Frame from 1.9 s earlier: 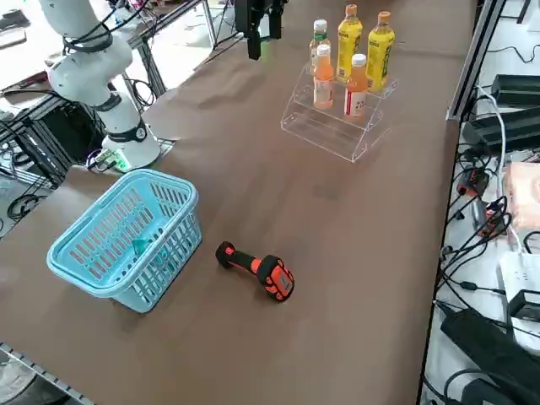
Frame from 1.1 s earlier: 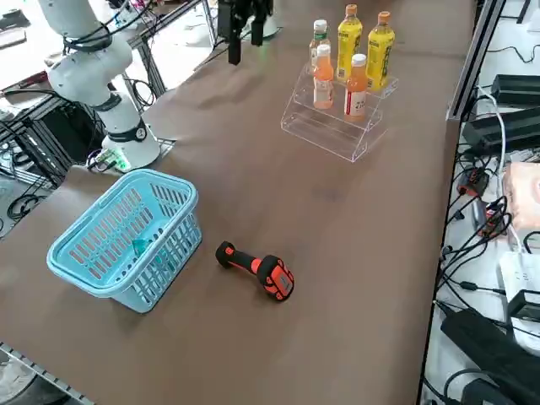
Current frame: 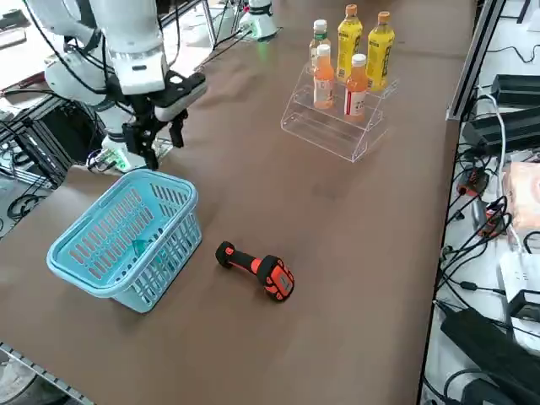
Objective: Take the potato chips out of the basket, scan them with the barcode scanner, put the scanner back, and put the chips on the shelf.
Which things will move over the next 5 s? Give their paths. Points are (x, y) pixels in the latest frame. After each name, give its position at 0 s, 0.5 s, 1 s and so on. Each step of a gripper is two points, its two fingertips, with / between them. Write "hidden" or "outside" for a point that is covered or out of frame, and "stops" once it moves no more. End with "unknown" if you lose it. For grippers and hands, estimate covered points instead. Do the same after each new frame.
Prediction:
gripper: (153, 169)/(179, 146) (141, 207)/(167, 182) (142, 223)/(167, 199) (135, 241)/(160, 216) (139, 250)/(163, 225) (139, 254)/(162, 229) (136, 255)/(157, 230) (131, 256)/(153, 231) (132, 256)/(153, 231) (135, 258)/(155, 233) (137, 261)/(157, 236)

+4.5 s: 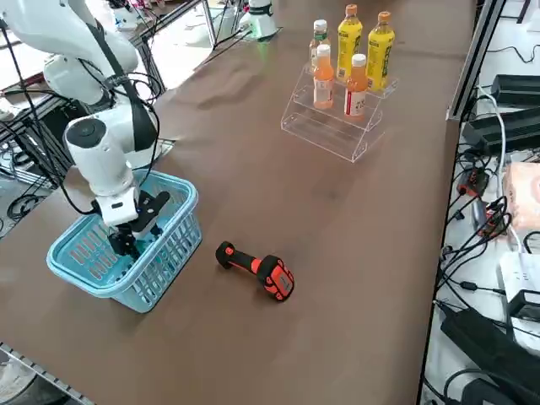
teal potato chip packet: (148, 253) (148, 253) (148, 253) (148, 253) (149, 254) (149, 255) (150, 246) (149, 235) (149, 220) (166, 196) (183, 172)
gripper: (135, 258)/(155, 233) (137, 261)/(157, 236) (138, 264)/(158, 239) (140, 263)/(156, 244) (145, 260)/(153, 250) (147, 259)/(153, 251) (145, 252)/(151, 244) (140, 240)/(147, 231) (133, 227)/(139, 218) (132, 209)/(138, 200) (155, 183)/(161, 173)

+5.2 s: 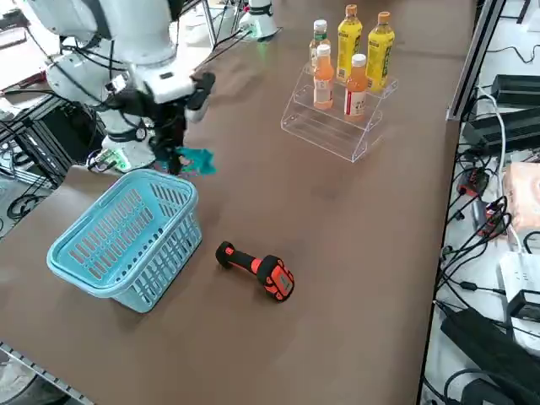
teal potato chip packet: (192, 160) (229, 148) (267, 136) (289, 126) (301, 120) (305, 122) (307, 129) (304, 151) (299, 163) (295, 172) (293, 177)
gripper: (178, 170)/(182, 161) (232, 152)/(235, 144) (260, 141)/(264, 135) (279, 132)/(285, 126) (293, 123)/(299, 118) (299, 126)/(305, 122) (300, 130)/(305, 124) (296, 155)/(300, 149) (287, 171)/(291, 164) (282, 180)/(286, 172) (280, 189)/(285, 180)

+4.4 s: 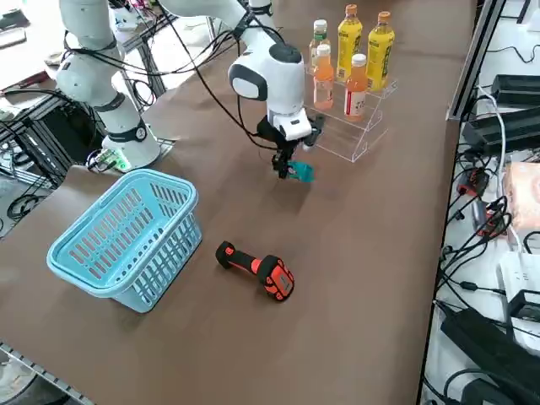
teal potato chip packet: (295, 170) (294, 175) (292, 180) stops
black and orange barcode scanner: (258, 271) (258, 271) (258, 271) (258, 271) (258, 271) (258, 271) (258, 271) (259, 270) (261, 269) (263, 267) (267, 240)
gripper: (283, 176)/(287, 169) (281, 187)/(285, 179) (277, 193)/(286, 175) (283, 188)/(293, 167) (278, 197)/(288, 174) (253, 233)/(265, 205) (236, 264)/(250, 235) (235, 280)/(250, 250) (236, 285)/(250, 257) (248, 274)/(254, 261) (255, 266)/(260, 253)

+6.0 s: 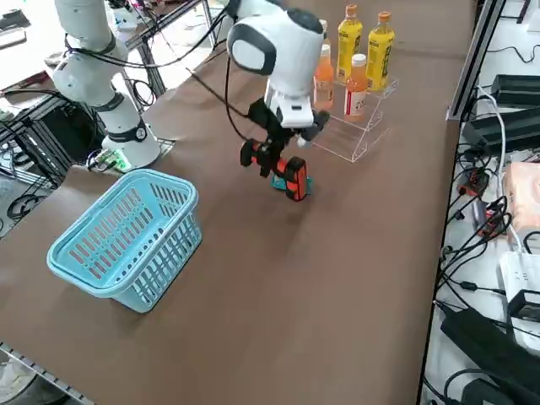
black and orange barcode scanner: (277, 168) (273, 148) (274, 138) (277, 140) (279, 142) (280, 144) (281, 145) (269, 165) (251, 204) (241, 244) (234, 275)
gripper: (264, 177)/(271, 169) (260, 146)/(268, 141) (262, 141)/(270, 137) (267, 146)/(275, 142) (269, 148)/(277, 144) (270, 150)/(277, 145) (271, 151)/(277, 146) (261, 171)/(266, 162) (226, 228)/(230, 215) (212, 278)/(218, 264) (223, 283)/(228, 269)

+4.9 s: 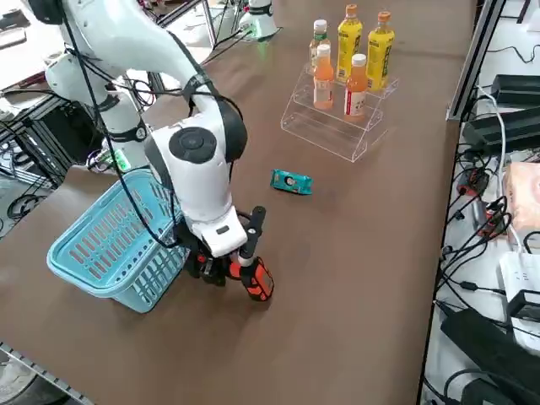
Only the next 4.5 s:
black and orange barcode scanner: (233, 273) (236, 280) (238, 286) stops
gripper: (221, 282)/(226, 268) (226, 289)/(231, 275) (225, 294)/(230, 280) (225, 295)/(230, 281) (224, 298)/(231, 279) (222, 303)/(234, 271) (233, 293)/(243, 260) (254, 253)/(260, 220) (267, 216)/(275, 186) (287, 178)/(299, 156)

